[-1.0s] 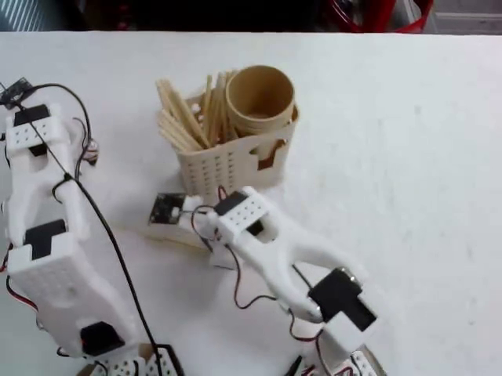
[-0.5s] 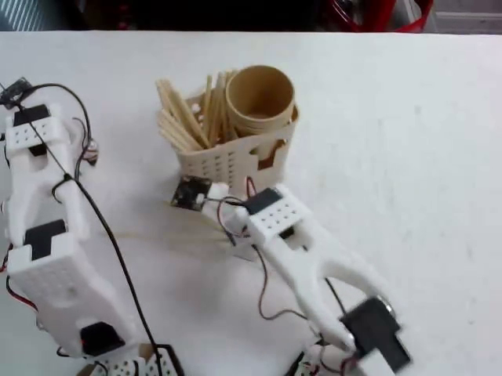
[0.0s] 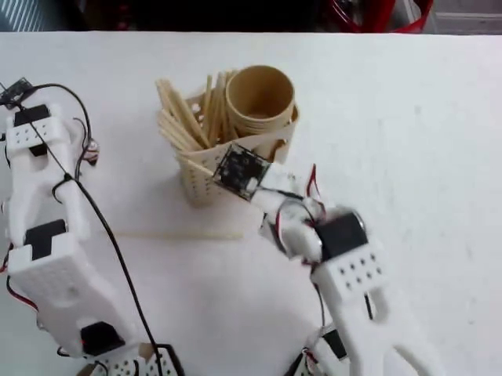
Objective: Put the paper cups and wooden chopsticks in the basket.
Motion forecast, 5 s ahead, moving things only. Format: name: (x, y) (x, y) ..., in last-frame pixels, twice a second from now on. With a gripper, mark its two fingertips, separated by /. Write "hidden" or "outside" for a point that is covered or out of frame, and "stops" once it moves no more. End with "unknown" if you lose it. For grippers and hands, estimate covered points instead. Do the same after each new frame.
wooden chopstick: (248, 194) (189, 121) (156, 76) (181, 75) (207, 112) (211, 121) (212, 121) (215, 120) stops
left gripper: (72, 146)/(85, 155) (72, 146)/(85, 155) (72, 146)/(85, 155) (72, 146)/(85, 155) (72, 146)/(85, 156) (82, 164)/(92, 189) (106, 203)/(113, 236) (124, 212)/(130, 240) (140, 220)/(143, 244) (144, 226)/(146, 245) (145, 229)/(147, 241)
right gripper: (264, 208)/(269, 200) (208, 149)/(223, 142) (163, 94)/(176, 89) (186, 103)/(198, 100) (199, 126)/(220, 119) (268, 219)/(286, 205) (314, 256)/(332, 241) (320, 261)/(337, 246) (325, 265)/(342, 251) stops

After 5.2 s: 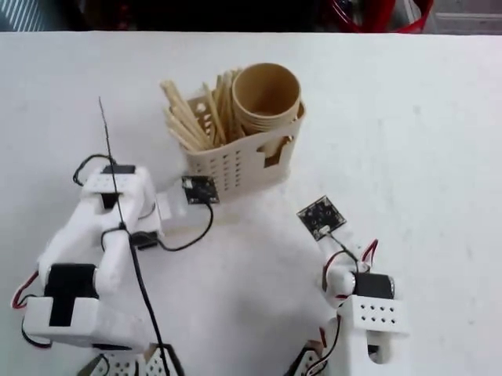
wooden chopstick: (173, 230) (161, 221) (147, 189) (176, 78) (186, 71) (188, 93) (190, 115) (190, 120) stops
left gripper: (145, 230)/(147, 238) (129, 224)/(131, 232) (117, 197)/(122, 205) (167, 89)/(178, 94) (175, 64)/(190, 67) (170, 62)/(187, 64) (164, 60)/(183, 61) (140, 108)/(159, 108) (119, 167)/(137, 166) (127, 216)/(142, 216) (131, 246)/(145, 247)
right gripper: (325, 265)/(342, 251) (325, 265)/(342, 251) (325, 265)/(342, 251) (325, 265)/(342, 251) (327, 263)/(343, 250) (329, 261)/(345, 250) (332, 260)/(347, 249) (334, 262)/(346, 254) (337, 263)/(347, 258) (345, 260)/(356, 256) (351, 258)/(361, 255)

